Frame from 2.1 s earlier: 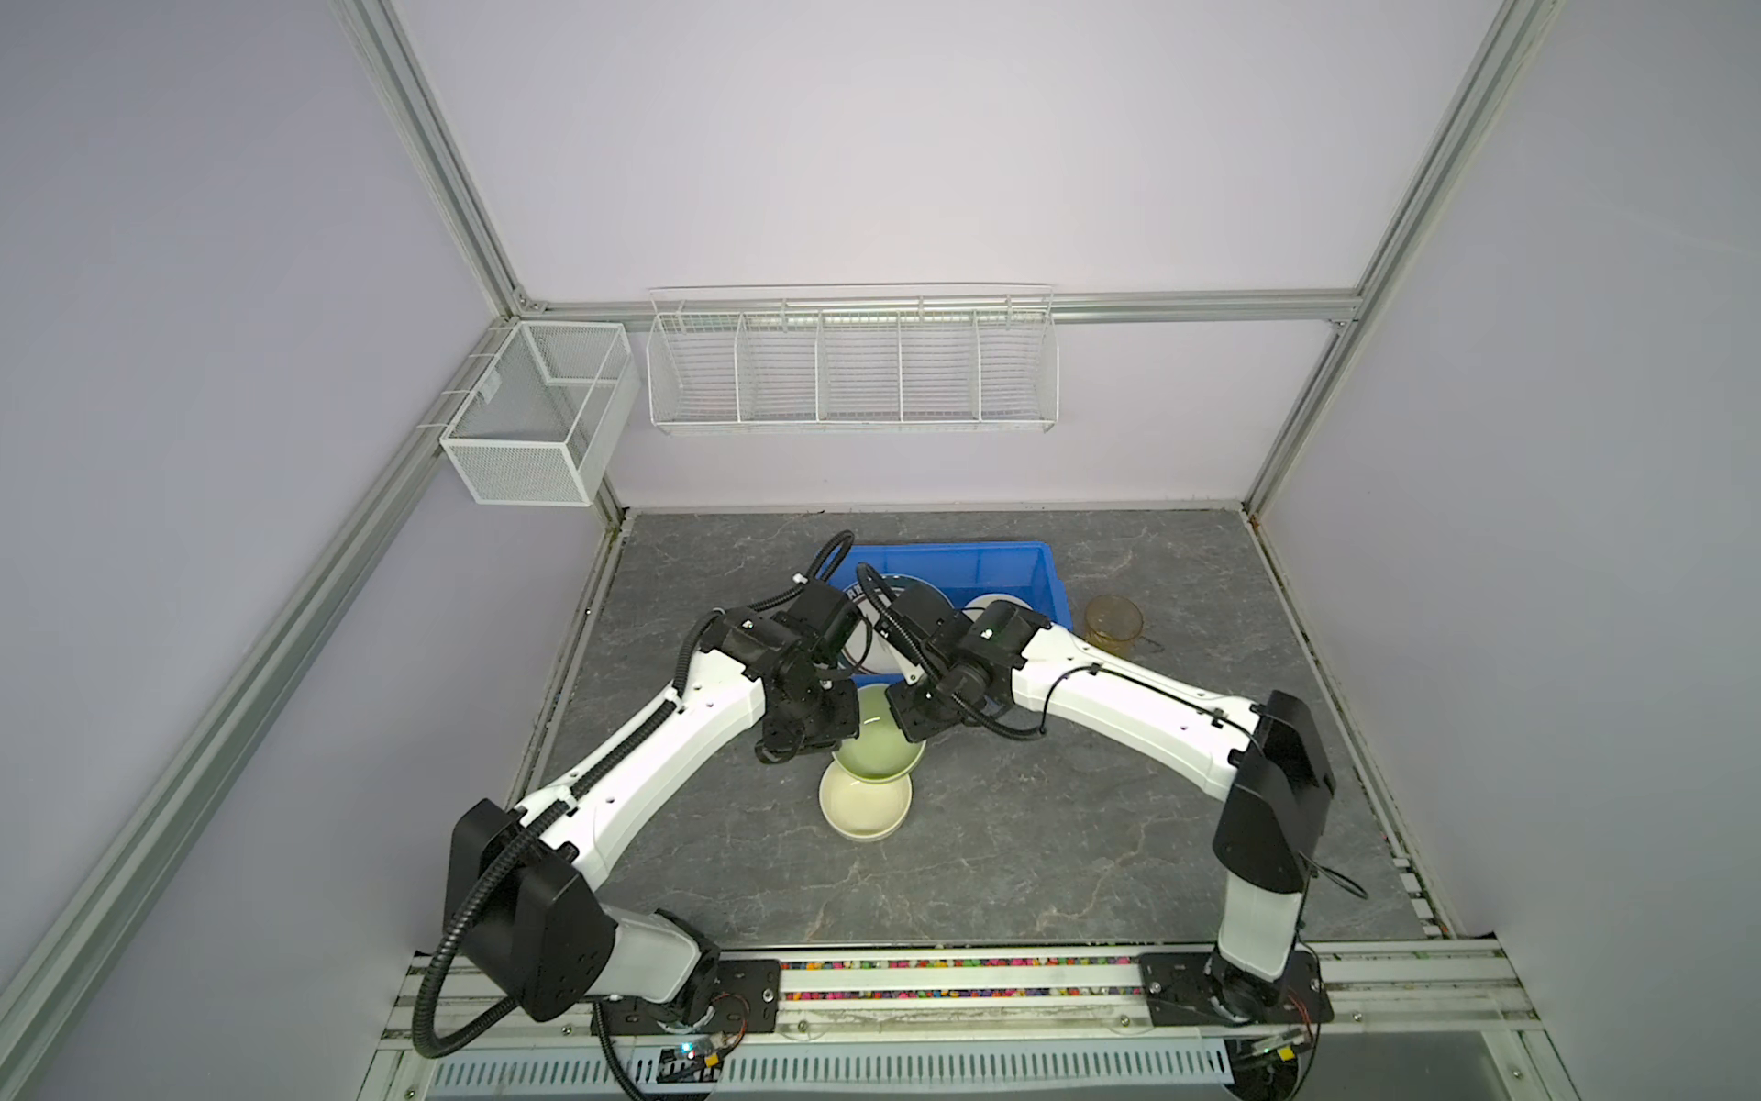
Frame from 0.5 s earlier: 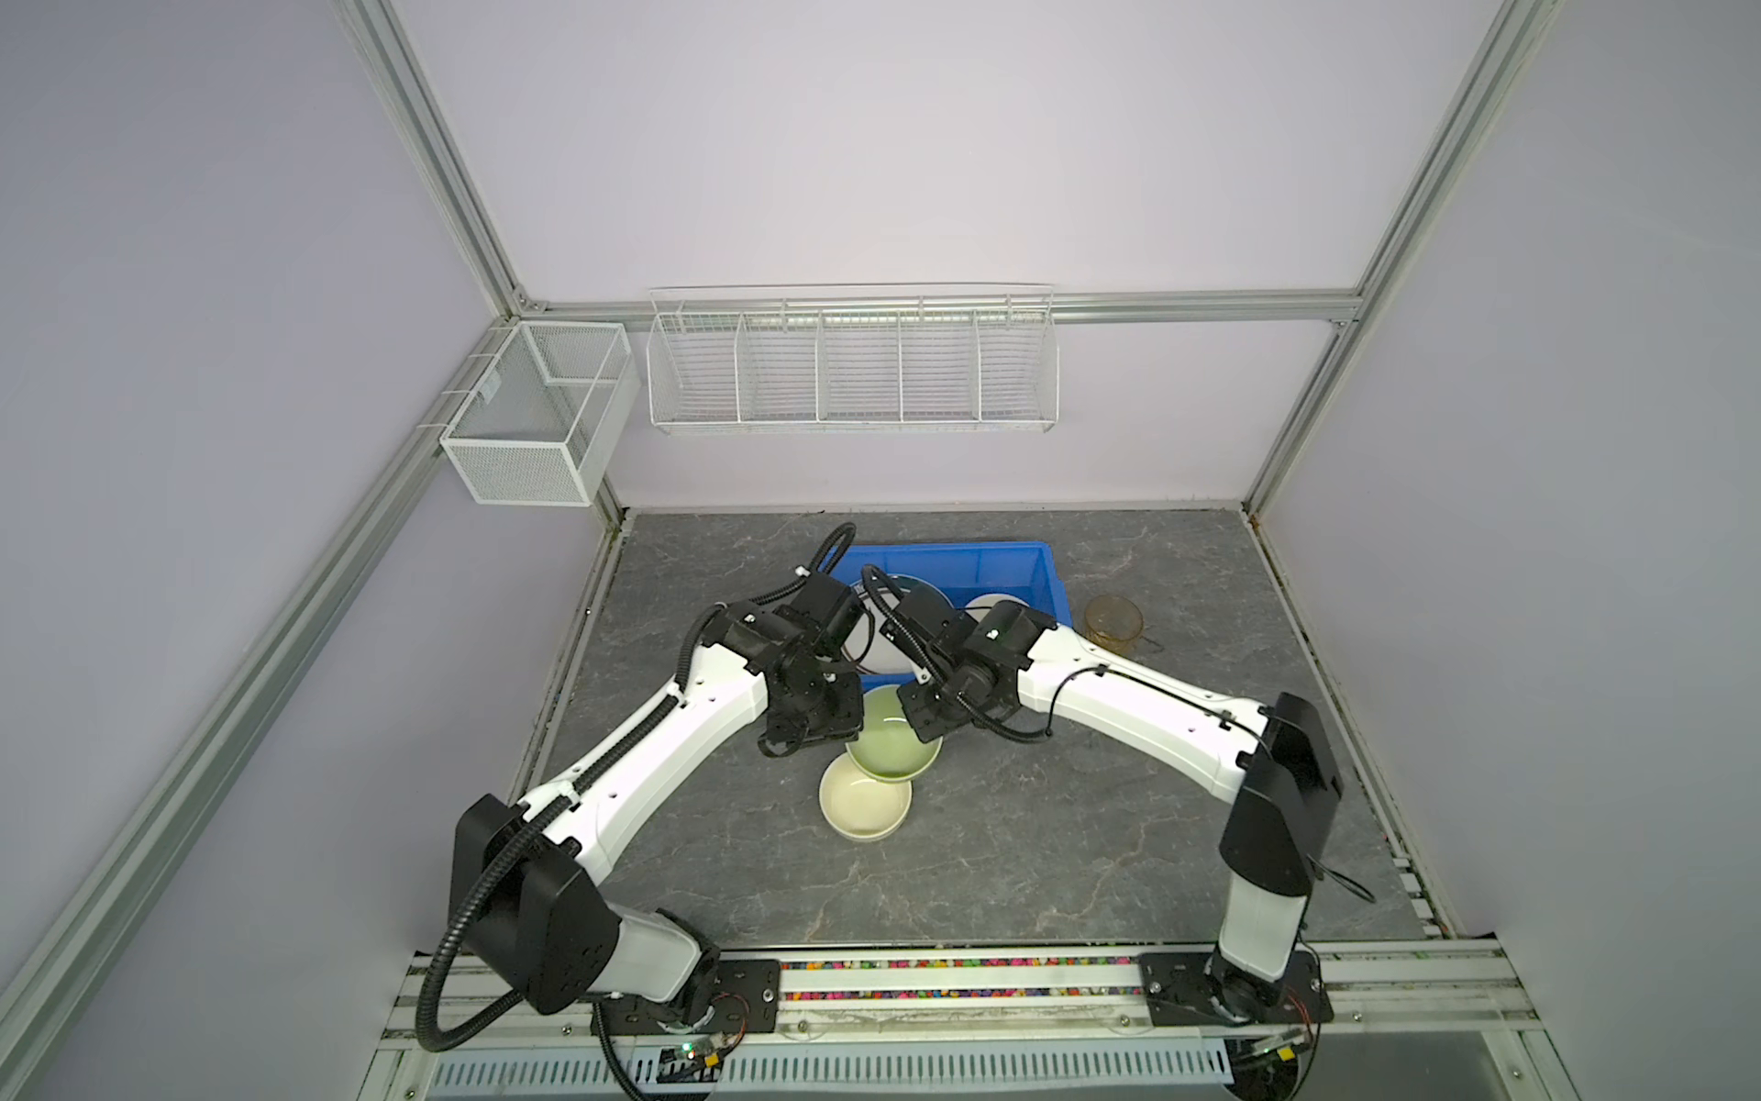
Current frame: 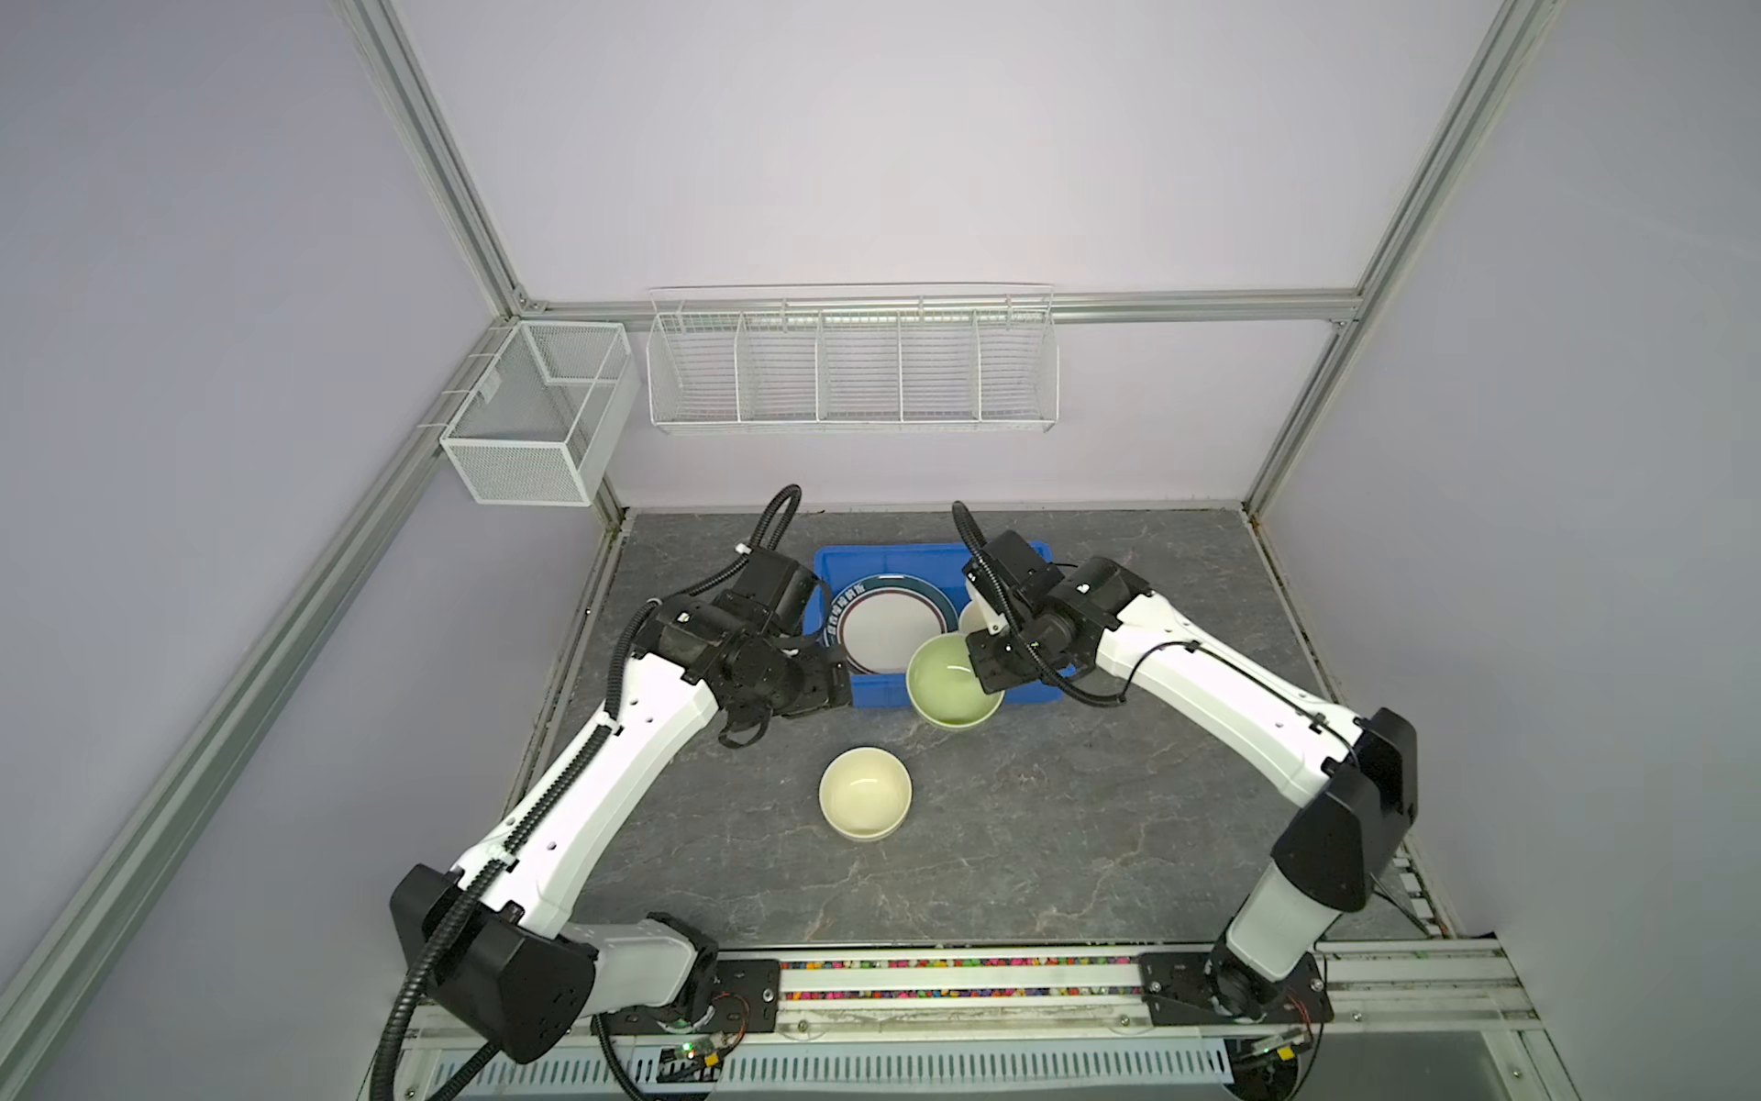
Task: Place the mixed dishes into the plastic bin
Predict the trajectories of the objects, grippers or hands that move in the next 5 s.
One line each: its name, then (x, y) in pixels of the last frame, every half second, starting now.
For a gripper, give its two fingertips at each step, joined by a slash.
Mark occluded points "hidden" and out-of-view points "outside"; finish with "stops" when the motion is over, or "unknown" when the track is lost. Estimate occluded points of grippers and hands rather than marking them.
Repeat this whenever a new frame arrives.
green bowl: (952, 680) (999, 628) stops
robot's left gripper: (776, 710)/(847, 694) (766, 708)/(844, 690) (770, 708)/(847, 692) (774, 709)/(850, 692) (776, 711)/(852, 695) (777, 712)/(853, 696) (777, 712)/(853, 696) (771, 725)/(847, 709) (752, 779)/(829, 760) (779, 794)/(855, 779) (790, 811)/(863, 800)
robot's right gripper: (990, 669)/(996, 667) (1035, 624)/(1040, 623) (1030, 613)/(1036, 612) (1028, 609)/(1033, 609) (1033, 612)/(1038, 612) (1030, 619)/(1039, 619) (1021, 615)/(1049, 615) (1035, 589)/(1096, 591) (1048, 612)/(1108, 615) (1058, 631)/(1117, 627) (1052, 671)/(1108, 665)

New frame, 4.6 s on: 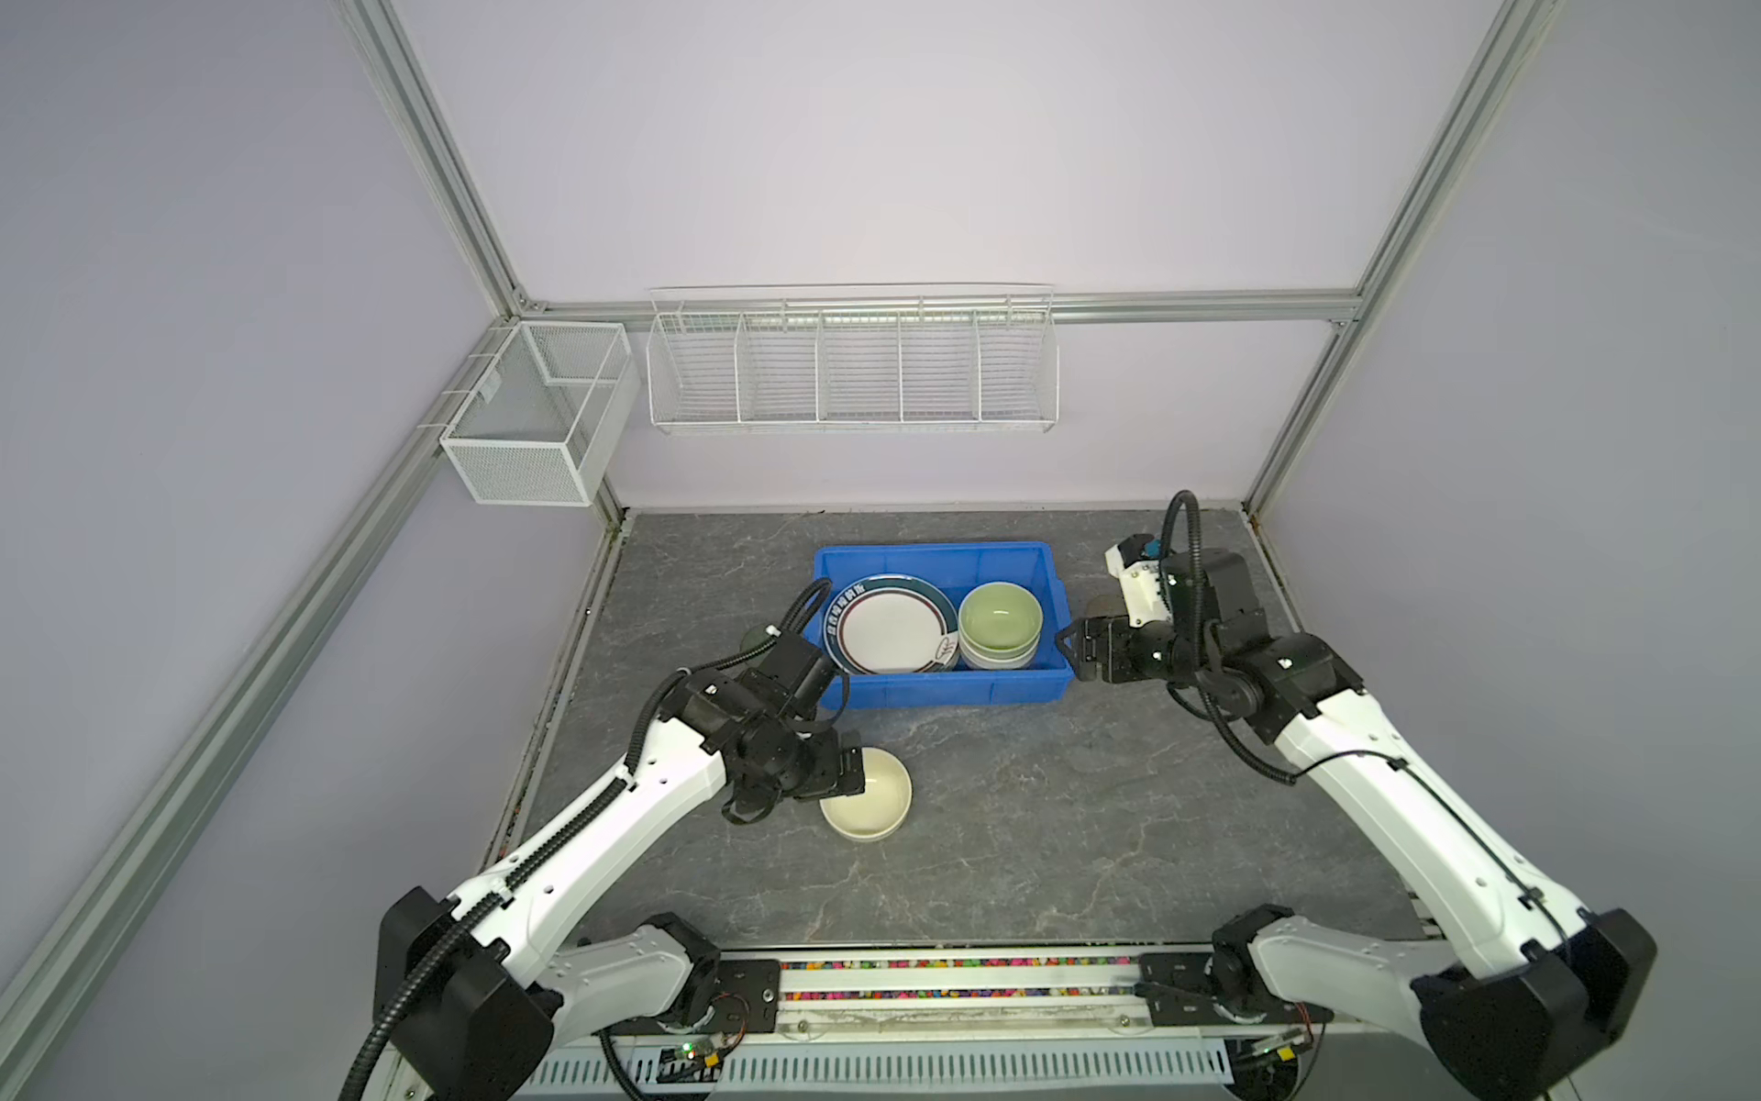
cream bowl: (864, 793) (864, 793) (864, 793) (864, 793) (864, 793) (866, 793) (868, 789) (874, 770) (884, 745) stops
robot's left gripper: (784, 796)/(860, 782) (789, 817)/(860, 807) (799, 819)/(855, 813) (803, 813)/(842, 810) (810, 806)/(833, 805) (821, 798)/(830, 797) (828, 798)/(830, 798) (832, 776)/(834, 776) (842, 751)/(844, 750) stops
robot's right gripper: (1056, 639)/(1113, 633) (1053, 683)/(1110, 677) (1061, 708)/(1122, 697) (1024, 748)/(1091, 733) (969, 759)/(1032, 734) (943, 764)/(1000, 741) (923, 768)/(979, 743) (912, 760)/(969, 735) (915, 754)/(962, 732) (925, 738)/(954, 725) (930, 729)/(937, 726)

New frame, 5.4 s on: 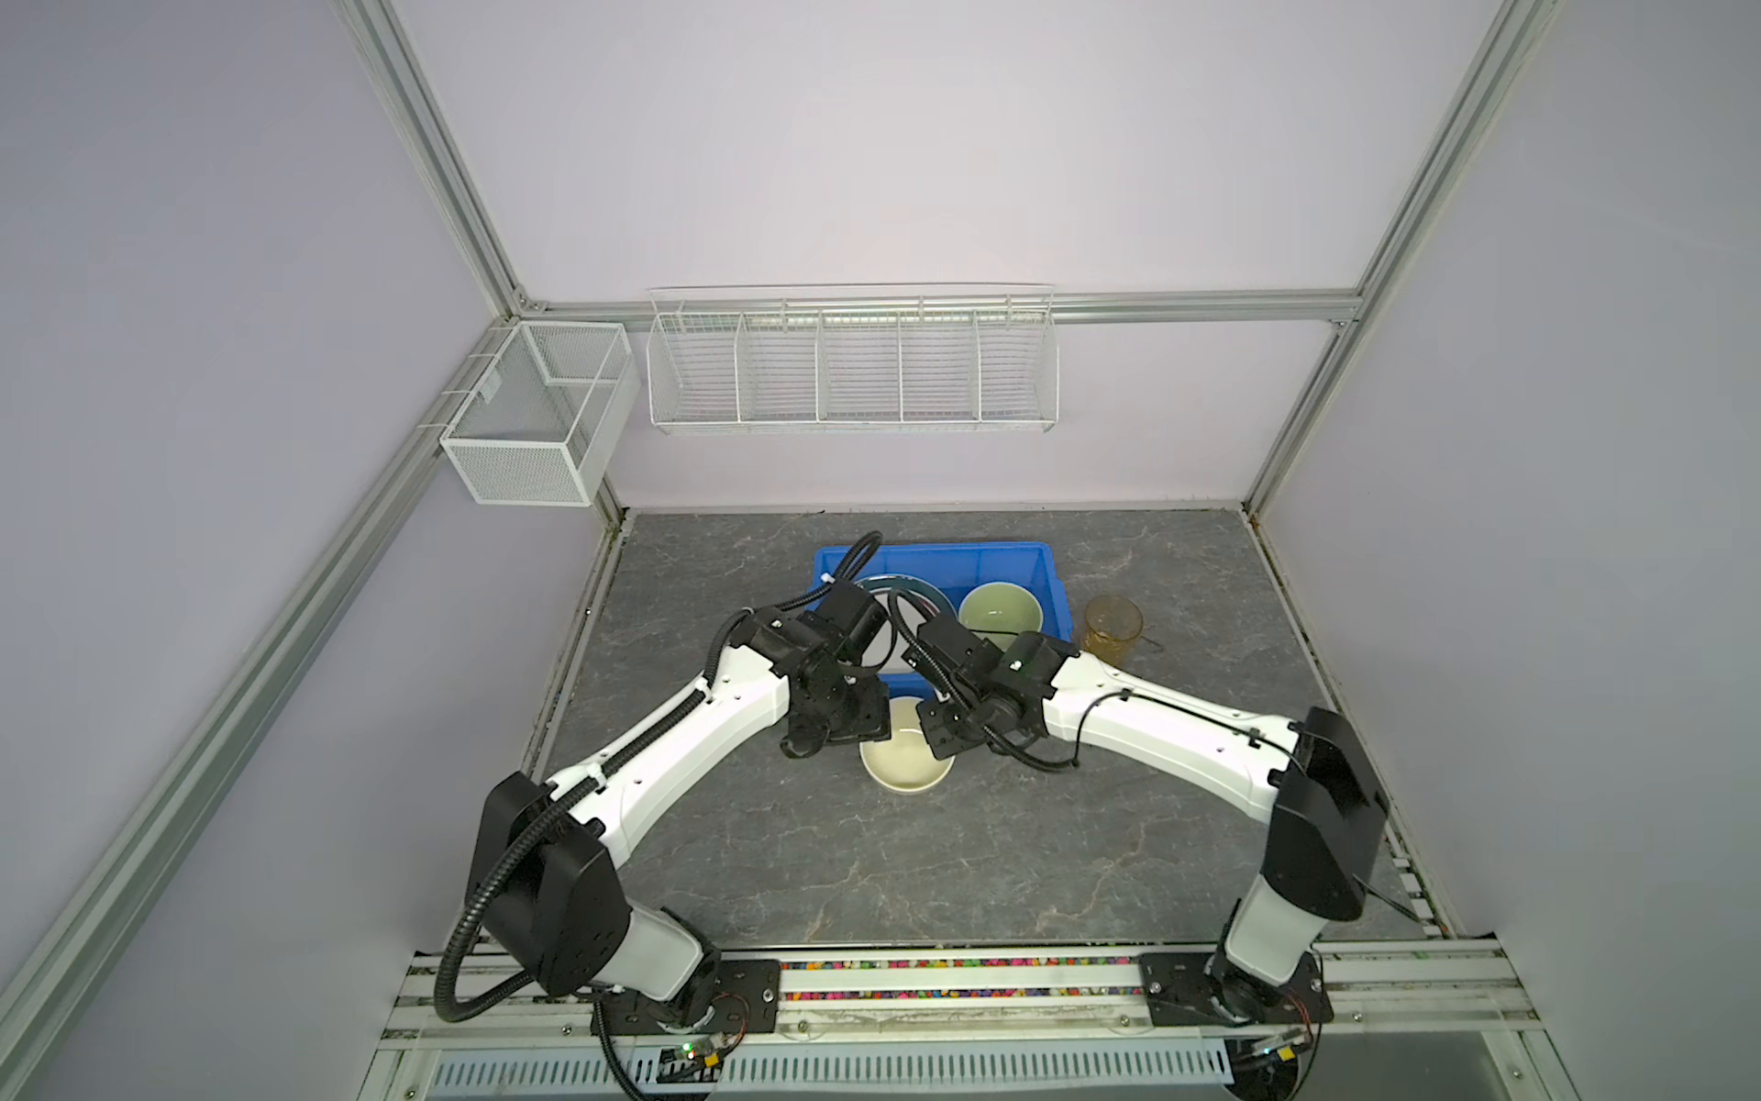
cream bowl: (905, 743) (950, 700) (984, 642) (999, 603) (998, 596) (1001, 602) stops
robot's left gripper: (832, 739)/(884, 732) (779, 711)/(856, 694) (756, 724)/(835, 707) (752, 728)/(831, 712) (750, 729)/(829, 713) (750, 732)/(829, 716) (757, 736)/(836, 719) (758, 736)/(836, 719) (749, 724)/(827, 706) (689, 701)/(757, 675) (699, 679)/(751, 658)
robot's right gripper: (943, 728)/(948, 726) (998, 693)/(1004, 691) (1035, 616)/(1040, 615) (1040, 600)/(1045, 600) (1031, 597)/(1036, 597) (1036, 598)/(1041, 597) (1037, 609)/(1043, 608) (1026, 606)/(1052, 604) (1046, 578)/(1111, 577) (1068, 662)/(1131, 660) (1074, 684)/(1137, 681)

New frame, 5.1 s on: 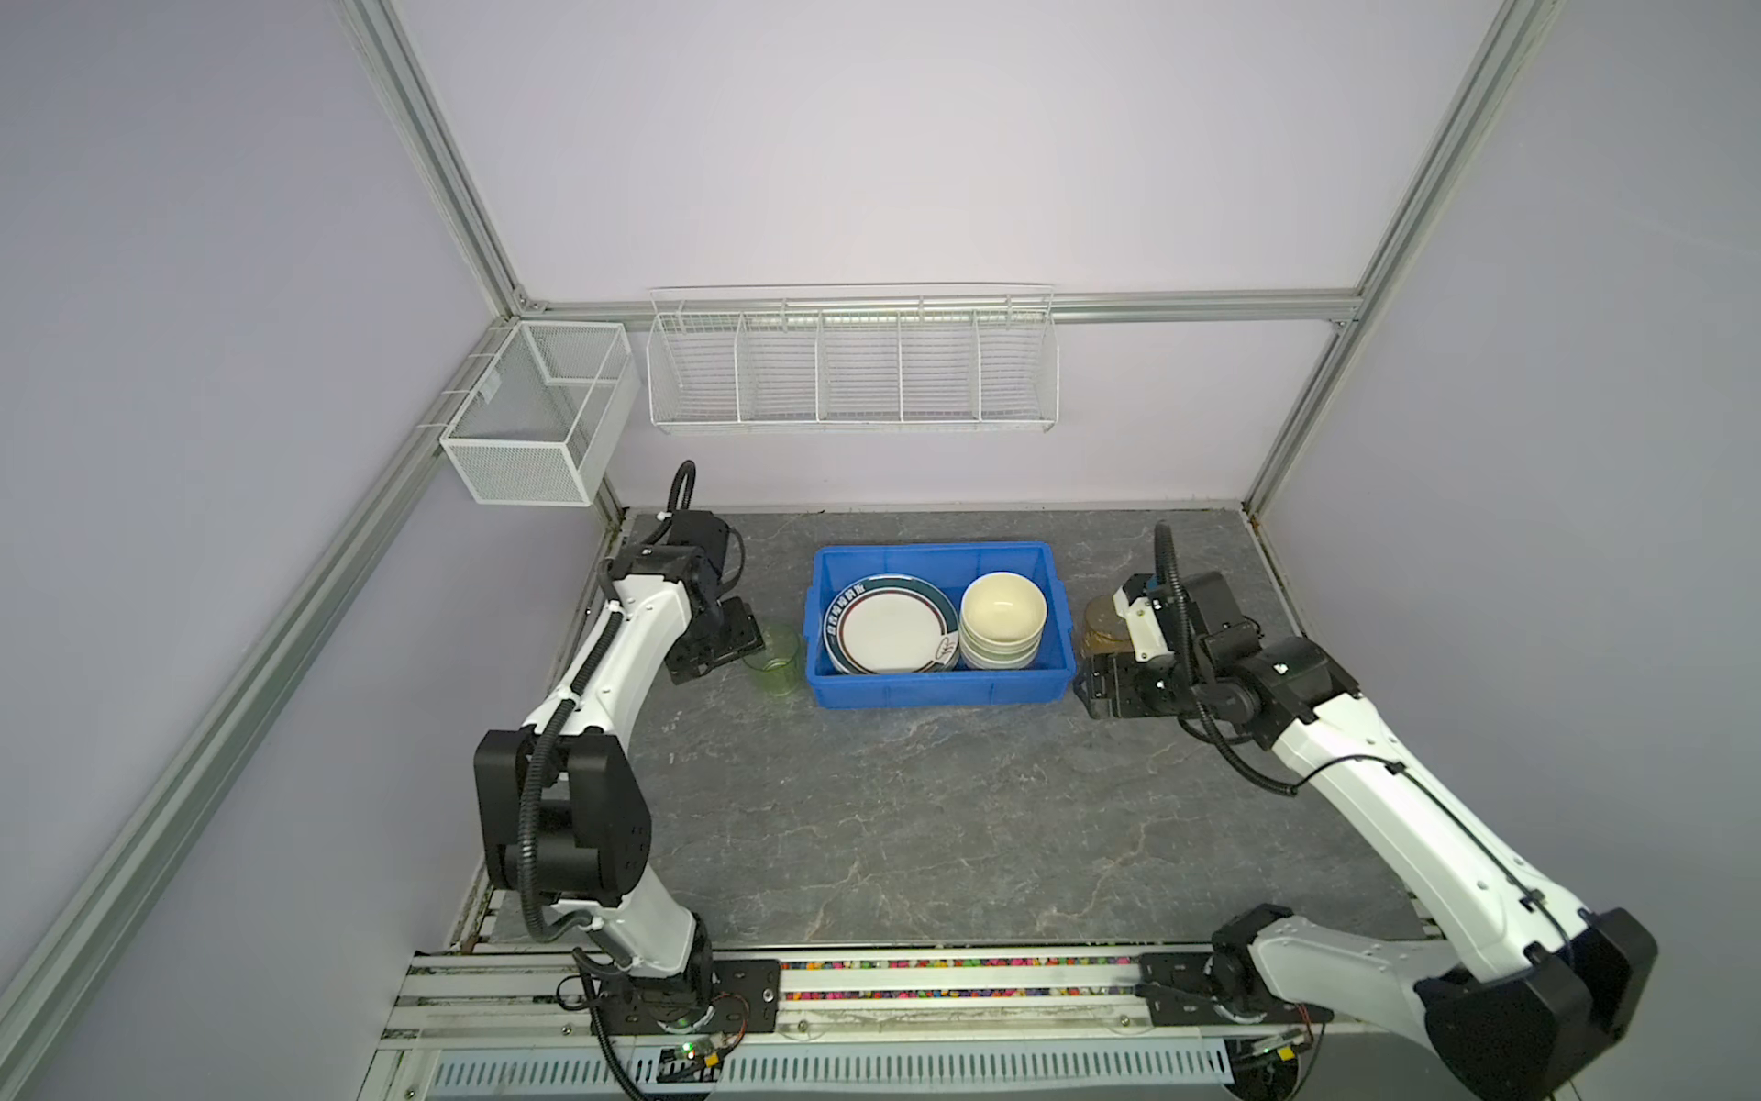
green transparent cup: (773, 655) (773, 655) (772, 657) (770, 655) (768, 641) (829, 654) (888, 668) stops
robot's left gripper: (702, 673)/(752, 653) (723, 671)/(750, 660) (739, 671)/(749, 667) (743, 670)/(745, 669) (727, 649)/(730, 648) (795, 661)/(798, 661) (854, 679)/(856, 679) (859, 670)/(861, 670) (862, 672)/(865, 672) (862, 673)/(866, 672) (852, 666)/(879, 662)
robot's right gripper: (1075, 686)/(1138, 683) (1080, 693)/(1143, 688) (1083, 700)/(1147, 695) (1078, 700)/(1146, 696) (1050, 674)/(1120, 667) (963, 650)/(1026, 632) (904, 653)/(961, 632) (902, 654)/(942, 640) (913, 652)/(920, 649) stops

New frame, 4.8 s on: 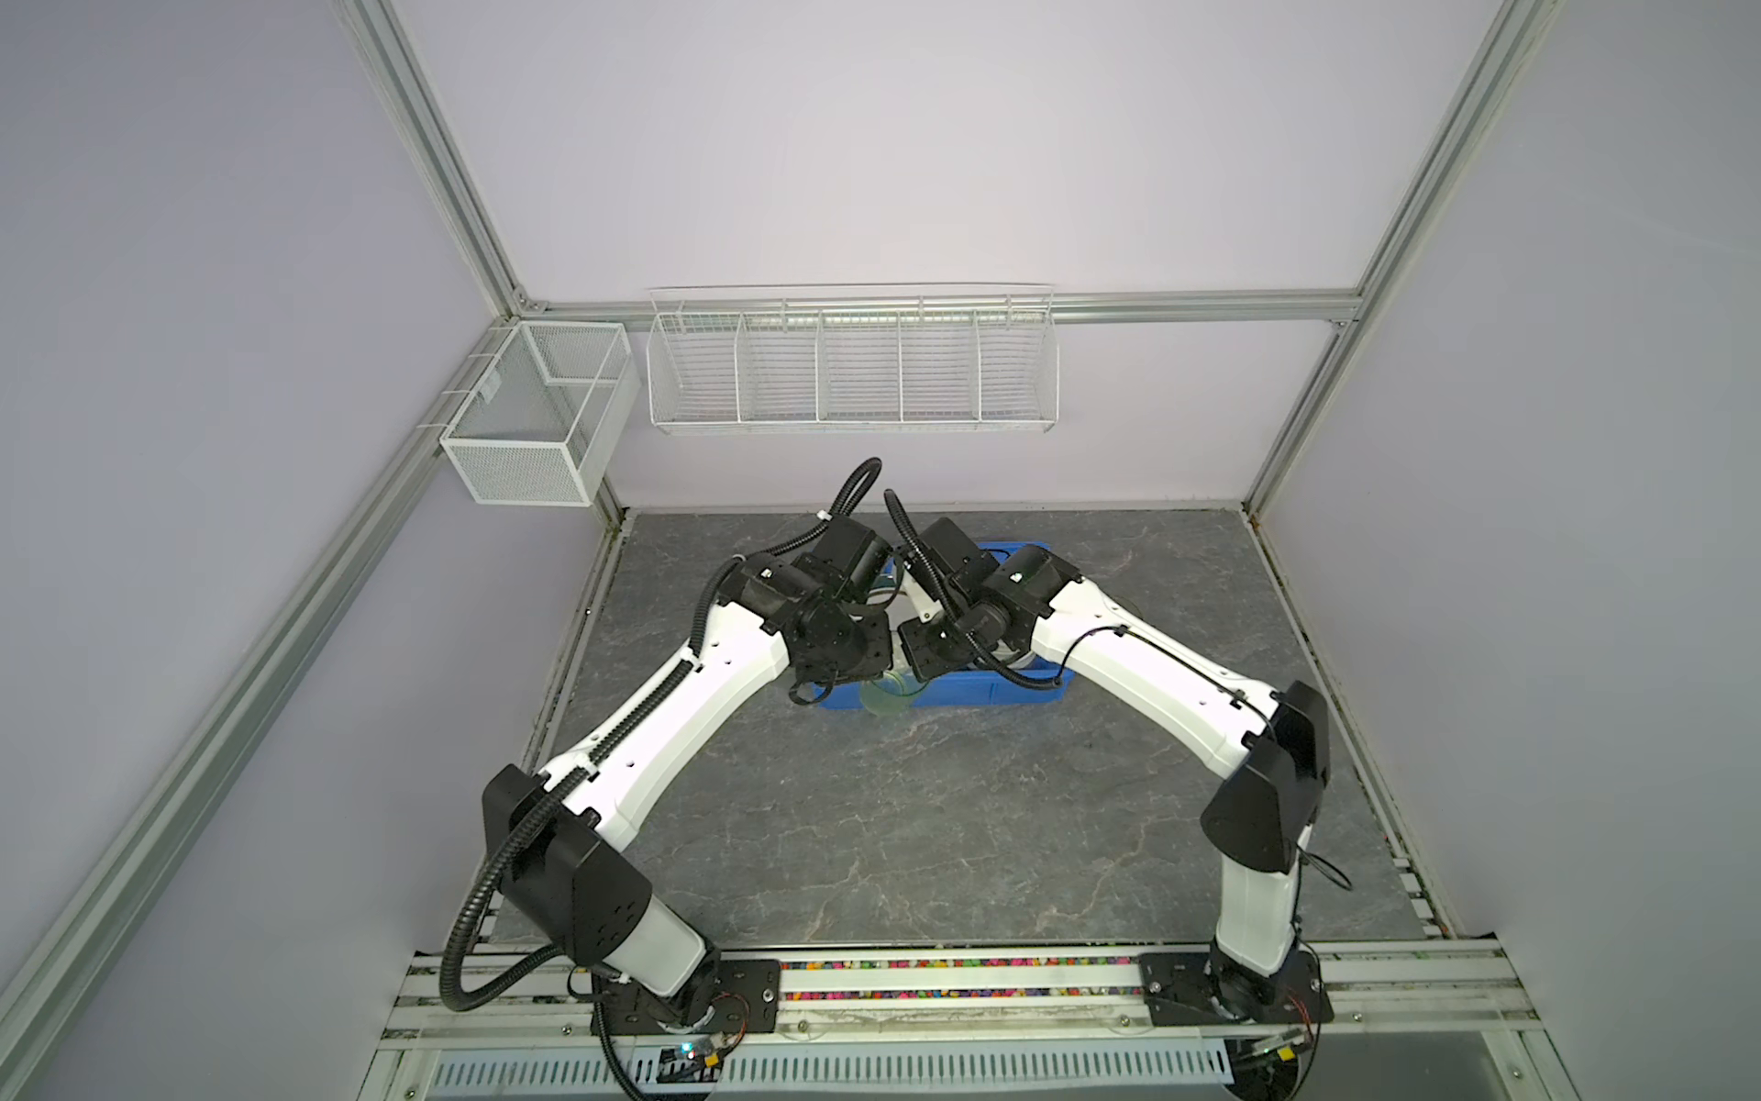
green transparent cup: (891, 677) (905, 672) (957, 567) (1004, 526) (1012, 538) (1019, 551) (1021, 562) (1014, 570) stops
robot's left gripper: (858, 668)/(878, 665) (800, 651)/(852, 637) (727, 650)/(802, 622) (733, 659)/(808, 631) (739, 657)/(813, 630) (743, 657)/(816, 630) (747, 660)/(819, 633) stops
robot's right gripper: (918, 657)/(922, 655) (933, 654)/(937, 652) (992, 559)/(996, 559) (1038, 524)/(1042, 524) (1052, 533)/(1056, 533) (1051, 552)/(1055, 552) (1047, 561)/(1051, 562) (1039, 570)/(1043, 570) (1031, 573)/(1036, 573) (1028, 575)/(1038, 575) (1036, 543)/(1053, 543)

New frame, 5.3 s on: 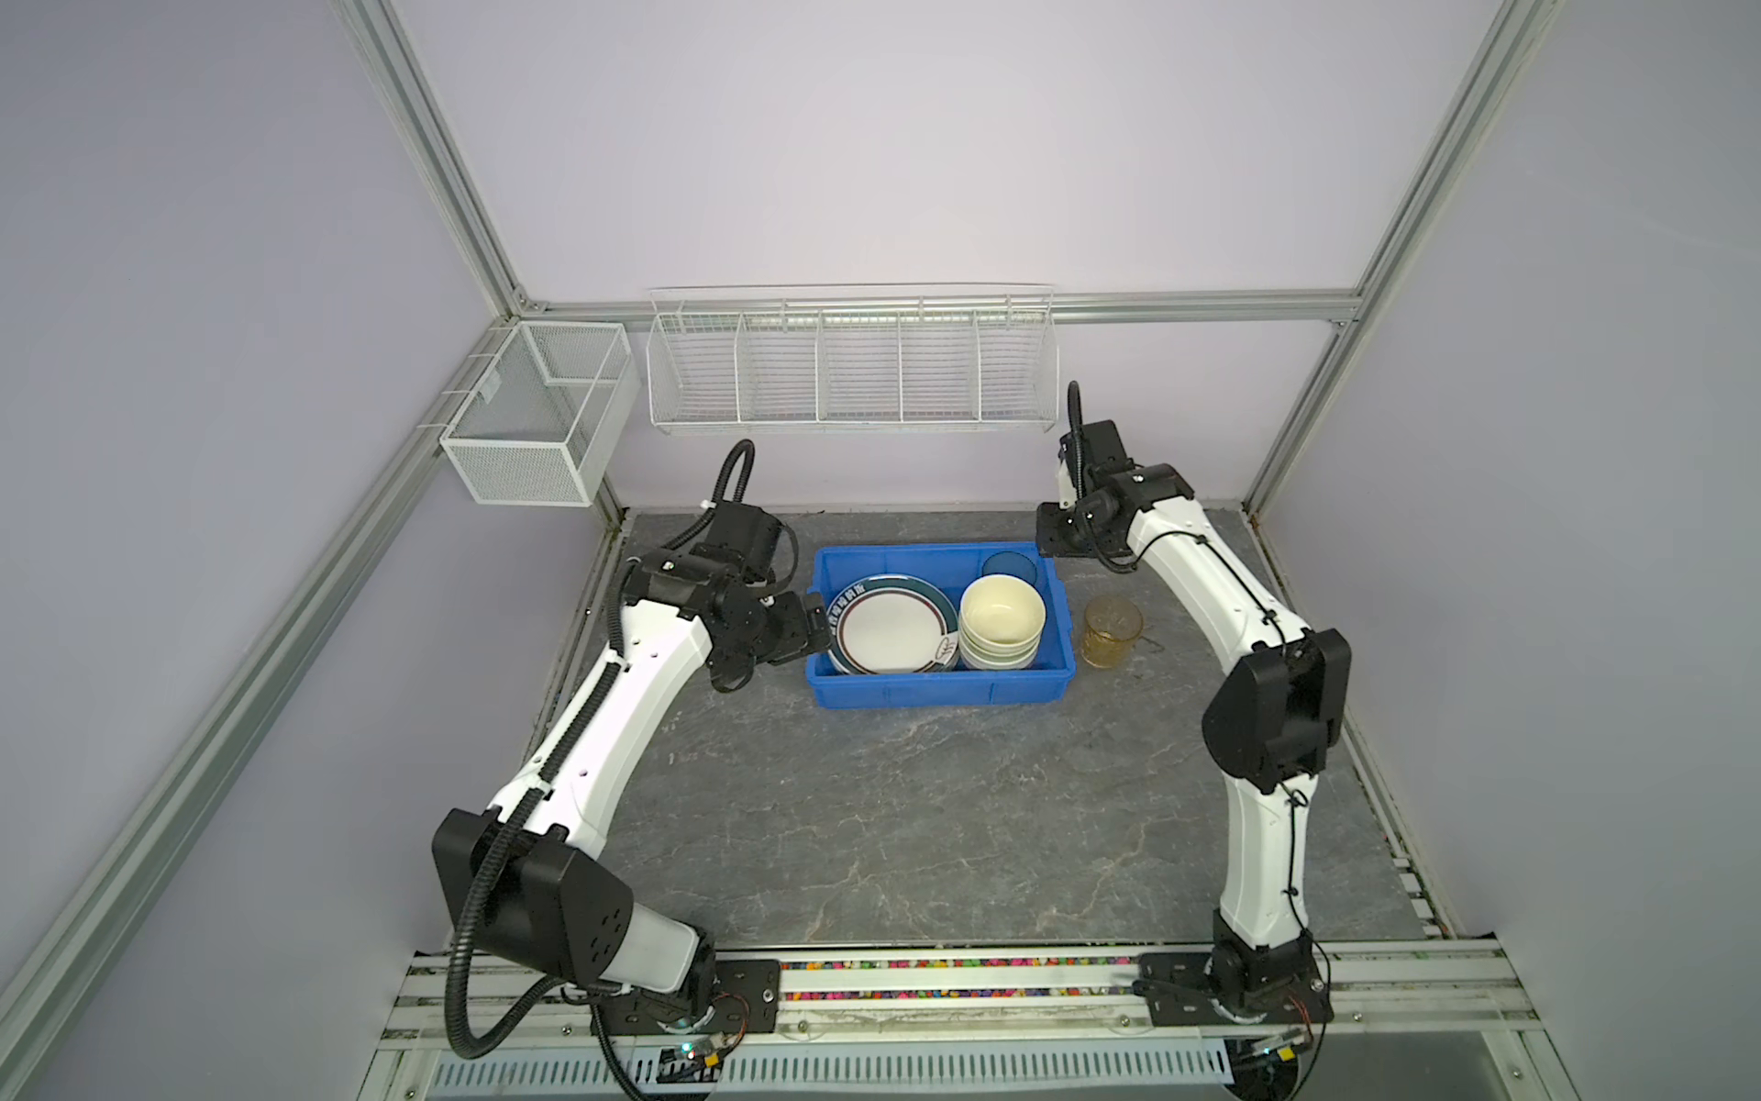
amber transparent cup: (1109, 630) (1109, 630) (1109, 630) (1109, 630) (1109, 630) (1108, 629) (1112, 622) (1104, 586) (1083, 535) (1034, 539) (1019, 560)
robot's left gripper: (755, 666)/(827, 641) (787, 665)/(859, 643) (860, 648)/(931, 638) (898, 640)/(970, 644) (871, 641)/(945, 645) (841, 648)/(916, 647) (834, 653)/(909, 651) (830, 652)/(906, 650) (808, 645)/(885, 639) (781, 662)/(859, 653) (776, 662)/(854, 651)
robot's right gripper: (1038, 541)/(1071, 541) (1078, 554)/(1141, 559) (1137, 616)/(1202, 628) (1128, 617)/(1186, 632) (1129, 613)/(1158, 620) (1132, 623)/(1143, 626) (1136, 626)/(1140, 627) (1153, 586)/(1157, 587) (1113, 533)/(1117, 534) (1050, 539)/(1054, 540) (1040, 561)/(1043, 561)

